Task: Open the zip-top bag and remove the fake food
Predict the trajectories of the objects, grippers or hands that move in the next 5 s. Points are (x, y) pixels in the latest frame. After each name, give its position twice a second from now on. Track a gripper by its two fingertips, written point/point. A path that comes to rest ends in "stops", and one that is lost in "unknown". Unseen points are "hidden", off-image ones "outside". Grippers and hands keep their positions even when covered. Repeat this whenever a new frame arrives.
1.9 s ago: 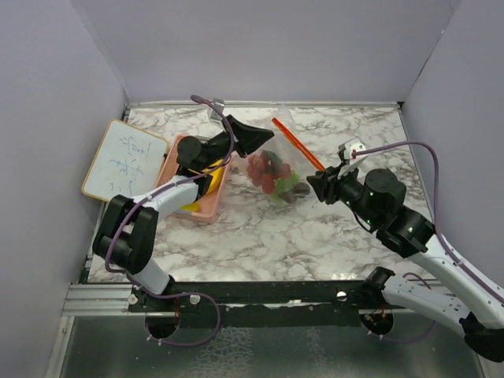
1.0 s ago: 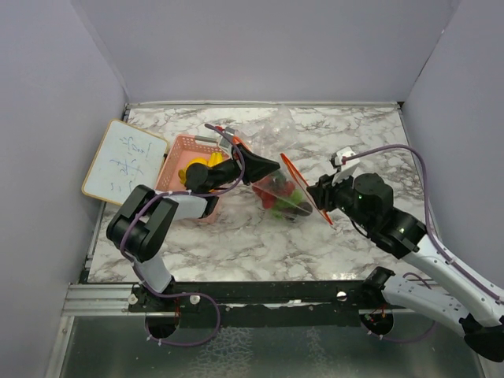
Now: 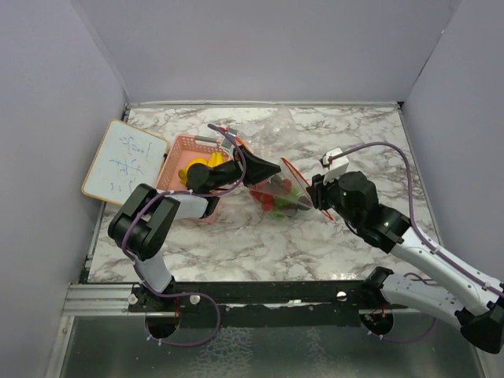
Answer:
clear zip-top bag with orange zipper and fake fruit: (287, 191) (287, 191) (286, 186) (299, 172) (300, 187) (300, 202) (305, 204) (310, 206) stops
red fake berry cluster: (269, 191) (269, 193) (270, 188) (300, 180) (303, 189) (306, 197) (308, 192) (310, 188) stops
green fake grapes: (284, 202) (284, 203) (282, 205) (308, 198) (313, 204) (318, 210) (324, 212) (329, 215) stops
dark purple fake fruit: (304, 204) (303, 205) (301, 207) (296, 209) (308, 215) (319, 220) hidden hidden hidden hidden hidden
dark green fake avocado: (276, 181) (276, 182) (274, 176) (300, 166) hidden hidden hidden hidden hidden hidden hidden
dark red fake fruit: (290, 211) (289, 211) (287, 202) (293, 200) hidden hidden hidden hidden hidden hidden hidden
robot's left gripper: (280, 167)/(280, 167) (280, 167)/(280, 167) (271, 151)/(278, 156) (241, 140)/(259, 144) (249, 147)/(259, 151) (264, 185)/(267, 186) (276, 204)/(282, 207) (297, 198)/(305, 203) (298, 206)/(313, 217) (305, 208)/(305, 208) (293, 204)/(293, 204)
robot's right gripper: (307, 187)/(314, 184) (311, 185)/(311, 184) (306, 171)/(307, 170) (316, 145)/(317, 145) (307, 162)/(307, 161) (289, 186)/(290, 186) (290, 187)/(290, 187) (299, 193)/(299, 192) (300, 195)/(301, 195) (301, 198)/(301, 197) (308, 195)/(308, 195)

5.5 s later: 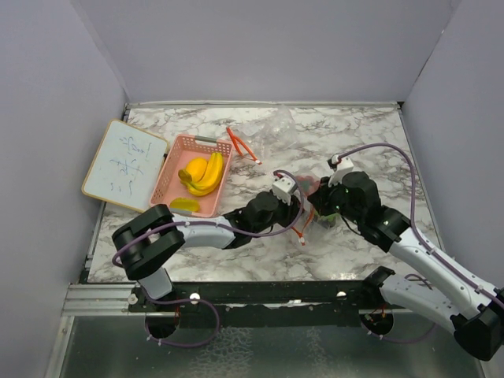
clear zip-top bag with orange zipper and fake fruit: (310, 206) (312, 204) (315, 203) (316, 203) (317, 202) (319, 201) (320, 200) (315, 203) (312, 203) (312, 198) (310, 194)
red fake berry cluster: (312, 187) (314, 185) (314, 182) (315, 181) (315, 180) (316, 177) (317, 176) (315, 176) (317, 176) stops
green fake grapes: (328, 218) (329, 215) (330, 210) (332, 208) (332, 208) hidden hidden hidden hidden (331, 199) (328, 198)
robot's left gripper: (298, 207)/(303, 210) (305, 208)/(320, 218) (312, 207)/(329, 219) (318, 212)/(321, 213) (309, 209)/(324, 220) (310, 201)/(330, 212) (320, 205)/(328, 209) (301, 214)/(307, 218) (289, 215)/(301, 222) (279, 195)/(291, 198) (268, 174)/(282, 174)
robot's right gripper: (309, 196)/(310, 196) (312, 196)/(312, 196) (313, 197)/(314, 197) (314, 199)/(315, 198) (313, 200)/(314, 200) (312, 201)/(312, 201) (311, 203)/(312, 203) (301, 207)/(301, 207) (305, 194)/(305, 194) (317, 194)/(326, 194) (323, 194)/(334, 195)

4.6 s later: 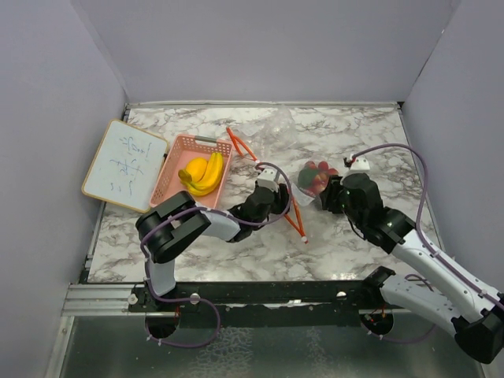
green fake grapes: (331, 199) (330, 198) (332, 199) (329, 200) (330, 201) (329, 202) (325, 204) (323, 209) (326, 211) stops
dark red fake fruit: hidden (313, 200) (311, 200) (309, 201) (309, 202) (307, 202) (306, 202) hidden hidden (306, 210) (298, 211)
robot's left gripper: (278, 193)/(291, 195) (269, 177)/(282, 177) (271, 194)/(284, 195) (286, 196)/(300, 198) (286, 199)/(299, 201) (287, 201)/(300, 203) (286, 202)/(299, 203) (281, 204)/(297, 206) (290, 198)/(302, 200) (298, 202)/(313, 208) (292, 207)/(303, 212)
robot's right gripper: (322, 193)/(331, 193) (330, 190)/(341, 191) (336, 181)/(350, 187) (332, 187)/(341, 190) (337, 183)/(338, 184) (332, 178)/(351, 186) (330, 187)/(336, 190) (337, 183)/(337, 183) (335, 187)/(335, 187) stops

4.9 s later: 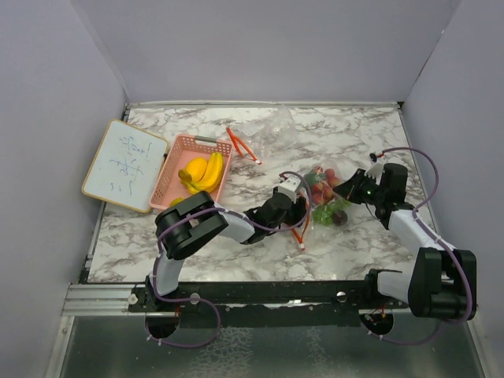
green fake grapes: (328, 212) (328, 213) (328, 213) (328, 213) (327, 213) (322, 216) stops
dark purple fake fruit: (339, 218) (339, 218) (339, 218) (339, 218) (338, 219) (330, 223) (324, 225) stops
dark red fake fruit: (300, 211) (290, 211) (264, 198) hidden (205, 206) hidden hidden hidden hidden (203, 209) (203, 209)
pink plastic basket: (192, 176) (192, 176) (192, 176) (192, 176) (196, 177) (218, 180) (224, 181) (206, 180) (194, 180) stops
empty clear zip-top bag: (264, 135) (264, 135) (264, 135) (264, 135) (265, 135) (272, 132) (276, 131) stops
robot's left gripper: (292, 205)/(306, 211) (284, 210)/(296, 215) (251, 193)/(263, 195) (192, 178)/(206, 173) (199, 187)/(221, 181) (247, 204)/(269, 206) (254, 206)/(275, 210) (221, 201)/(242, 200) (206, 194)/(230, 193) (215, 183)/(237, 184) (259, 212)/(268, 214)

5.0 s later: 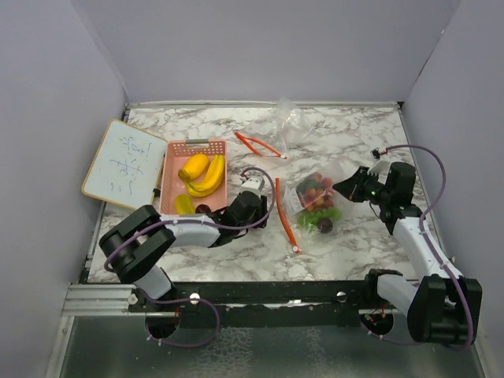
clear zip-top bag with orange zipper and fake fruit: (311, 205) (311, 205) (312, 205) (312, 205) (316, 205) (321, 205) (325, 206) (325, 205) (323, 205) (320, 204) (315, 205)
green fake grapes: (319, 217) (319, 217) (319, 218) (320, 218) (324, 218) (331, 218) (336, 216) (335, 216) (333, 216) (329, 216) (324, 219)
dark purple fake fruit: (324, 225) (324, 226) (325, 226) (325, 227) (330, 226) (339, 224) (345, 221) (344, 221) (342, 222) (340, 223) (335, 225)
robot's left gripper: (259, 212)/(268, 214) (274, 210)/(282, 211) (285, 207)/(298, 210) (291, 216)/(293, 216) (302, 220)/(304, 221) (302, 218)/(316, 223) (307, 214)/(325, 220) (296, 212)/(314, 216) (303, 207)/(318, 208) (304, 205)/(310, 205) (289, 212)/(295, 212)

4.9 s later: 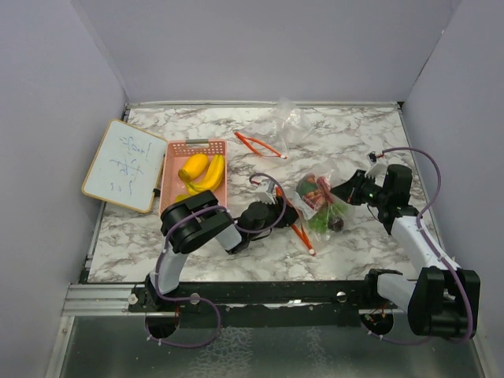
red fake berry cluster: (316, 192) (311, 193) (310, 194) (310, 193) (312, 192) (315, 190) (318, 187) (320, 185) (323, 184) (324, 184) (316, 188)
dark green fake avocado: (306, 187) (301, 189) (299, 190) (300, 189) (303, 187) (304, 185) (308, 183) (312, 179) (316, 178) (318, 178) (306, 182)
robot's left gripper: (294, 210)/(300, 210) (277, 215)/(282, 215) (276, 215)/(283, 215) (282, 221)/(287, 222) (289, 210)/(299, 212) (284, 205)/(305, 209) (293, 203)/(308, 205) (293, 195)/(307, 193) (301, 192)/(313, 189) (307, 195)/(313, 194) (293, 204)/(300, 204)

